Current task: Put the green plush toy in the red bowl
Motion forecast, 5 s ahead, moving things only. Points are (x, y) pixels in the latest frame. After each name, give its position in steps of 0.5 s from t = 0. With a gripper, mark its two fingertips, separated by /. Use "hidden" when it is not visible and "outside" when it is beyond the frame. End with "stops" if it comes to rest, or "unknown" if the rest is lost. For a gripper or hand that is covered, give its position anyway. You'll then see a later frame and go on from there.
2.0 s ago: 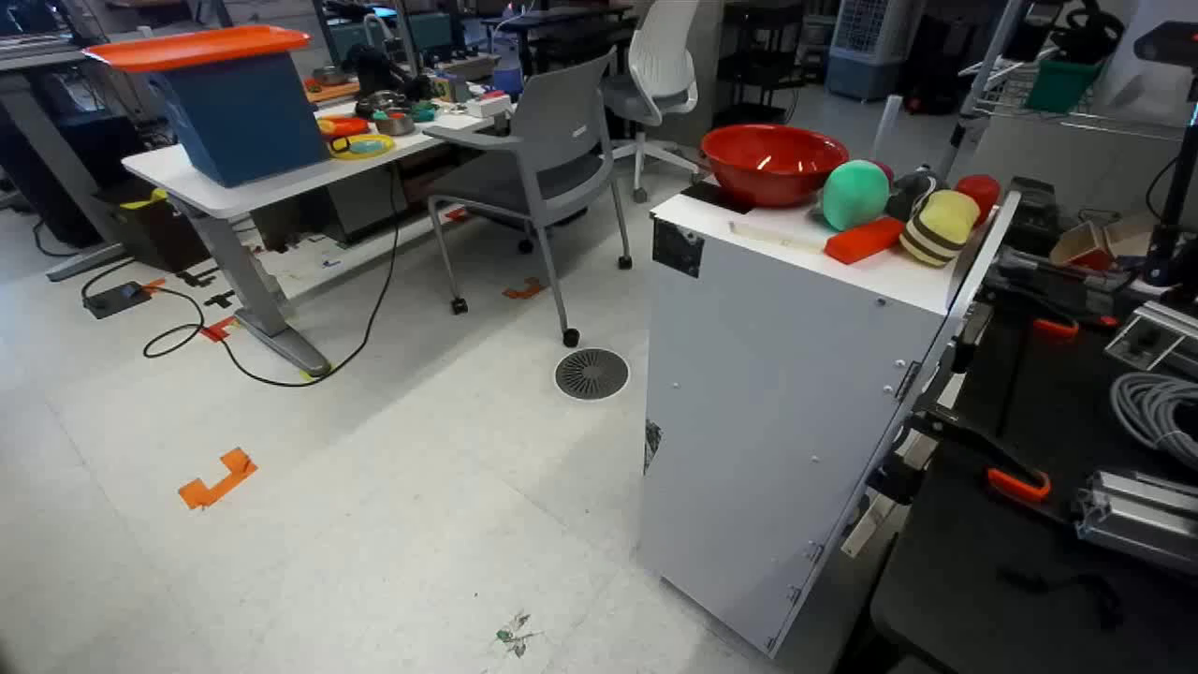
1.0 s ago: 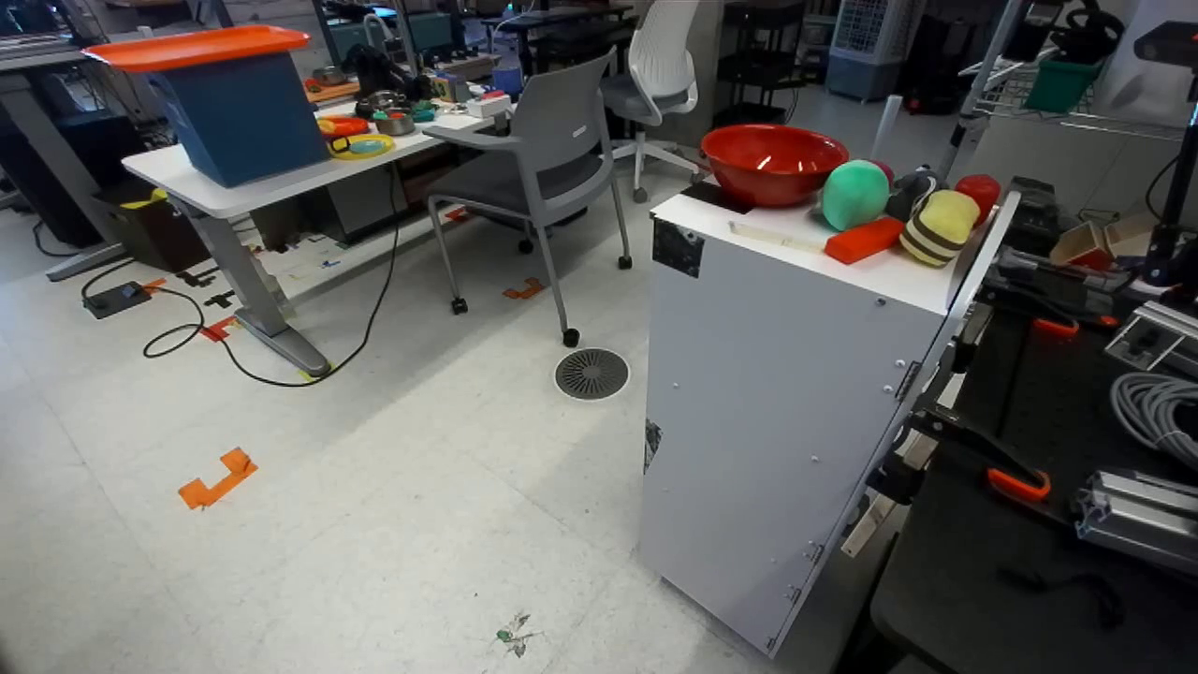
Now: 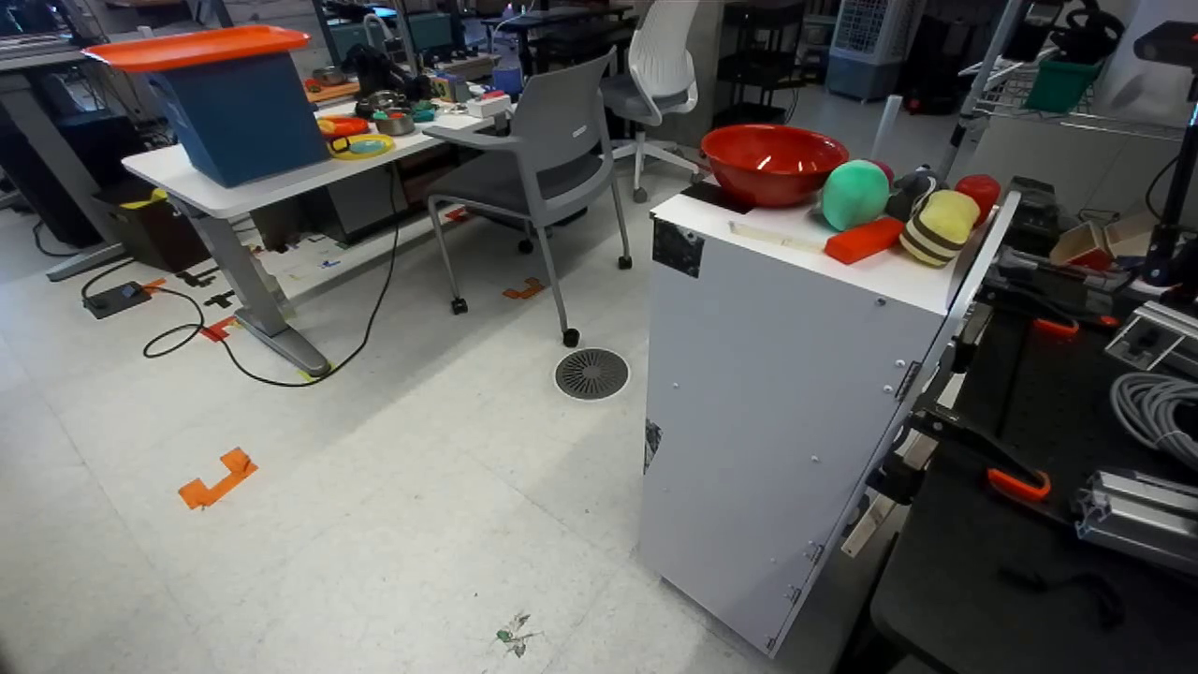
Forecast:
gripper: (1026, 34)/(1017, 59) (1026, 34)/(1017, 59) (1026, 34)/(1017, 59) (1026, 34)/(1017, 59) (1026, 34)/(1017, 59) (1026, 34)/(1017, 59) (1030, 33)/(1016, 55) (997, 33)/(986, 52) (943, 47)/(929, 66) (925, 64)/(907, 81) (927, 90)/(902, 106)

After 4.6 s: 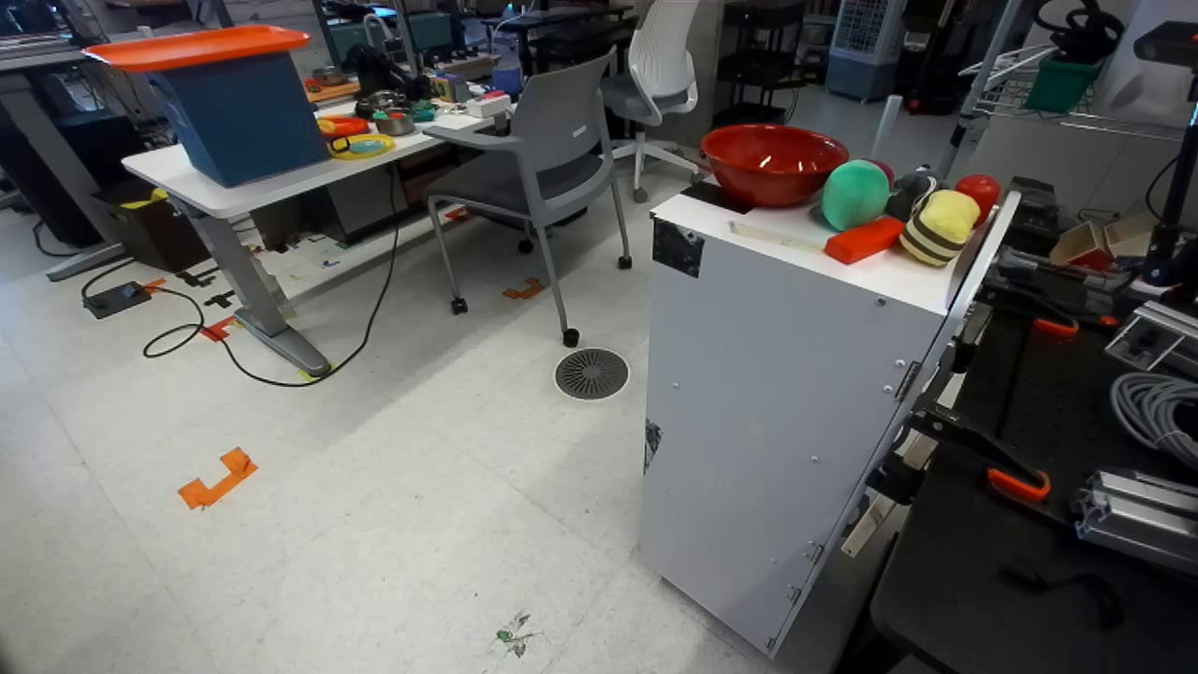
gripper: (925, 66)/(906, 83) (926, 94)/(901, 110) (904, 121)/(879, 141) (872, 140)/(849, 165) (878, 141)/(852, 171) (882, 153)/(858, 184) (894, 163)/(868, 194) (896, 170)/(870, 201) (894, 165)/(867, 196) (886, 148)/(860, 181) (885, 147)/(860, 180)

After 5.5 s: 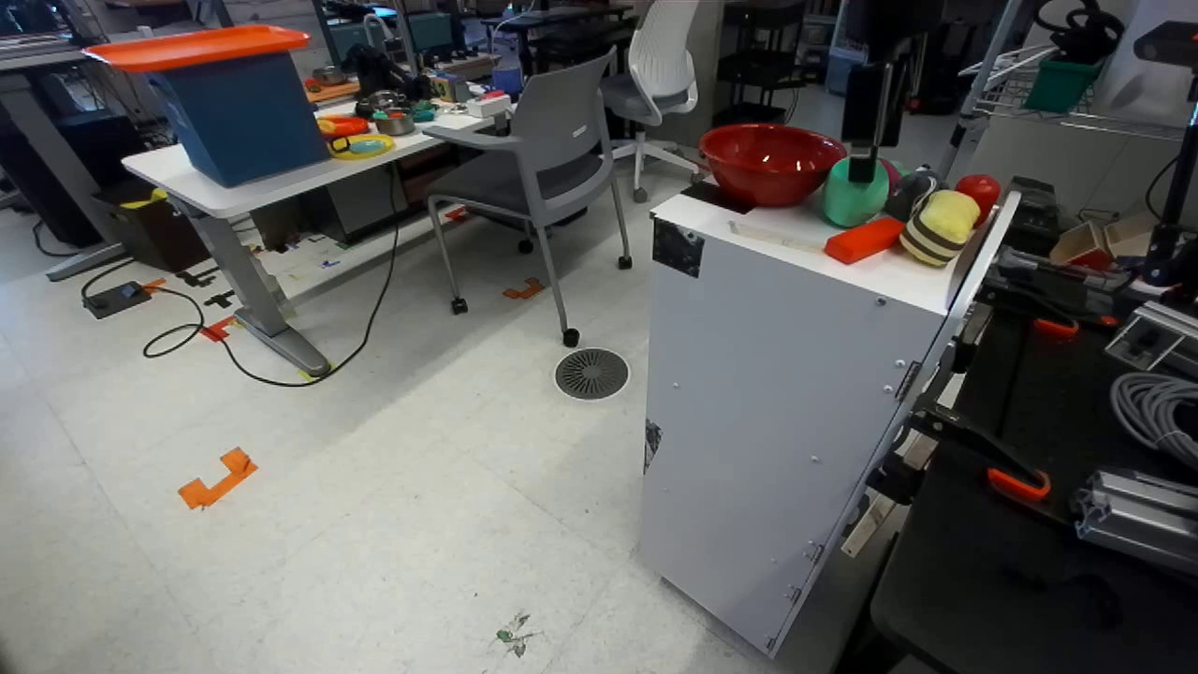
green plush toy: (855, 191) (856, 189) (857, 187) (857, 185) (857, 183) (856, 181) (855, 179) (854, 174) (854, 163) (859, 123) (863, 83)
gripper: (884, 147)/(861, 180) (880, 158)/(864, 183) (873, 172)/(870, 180) (872, 175)/(871, 178) (871, 171)/(870, 175) (870, 167)/(869, 171) (870, 167)/(868, 171) (867, 162)/(867, 166) (870, 151)/(870, 155) (875, 111)/(875, 115) (898, 47)/(896, 51)

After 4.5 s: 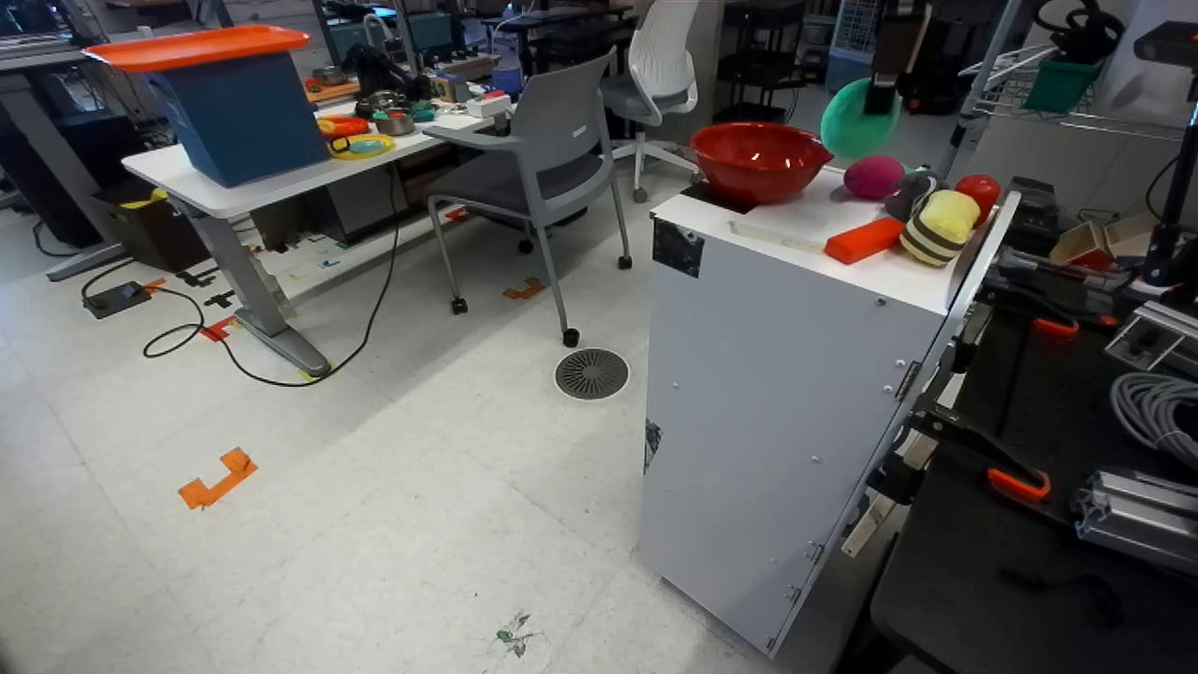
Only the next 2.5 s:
green plush toy: (859, 120) (864, 80) (868, 41) (818, 33) (781, 37) (778, 129)
gripper: (876, 107)/(876, 111) (899, 45)/(897, 49) (889, 27)/(887, 31) (839, 20)/(836, 24) (794, 28)/(791, 32) (801, 15)/(786, 33)

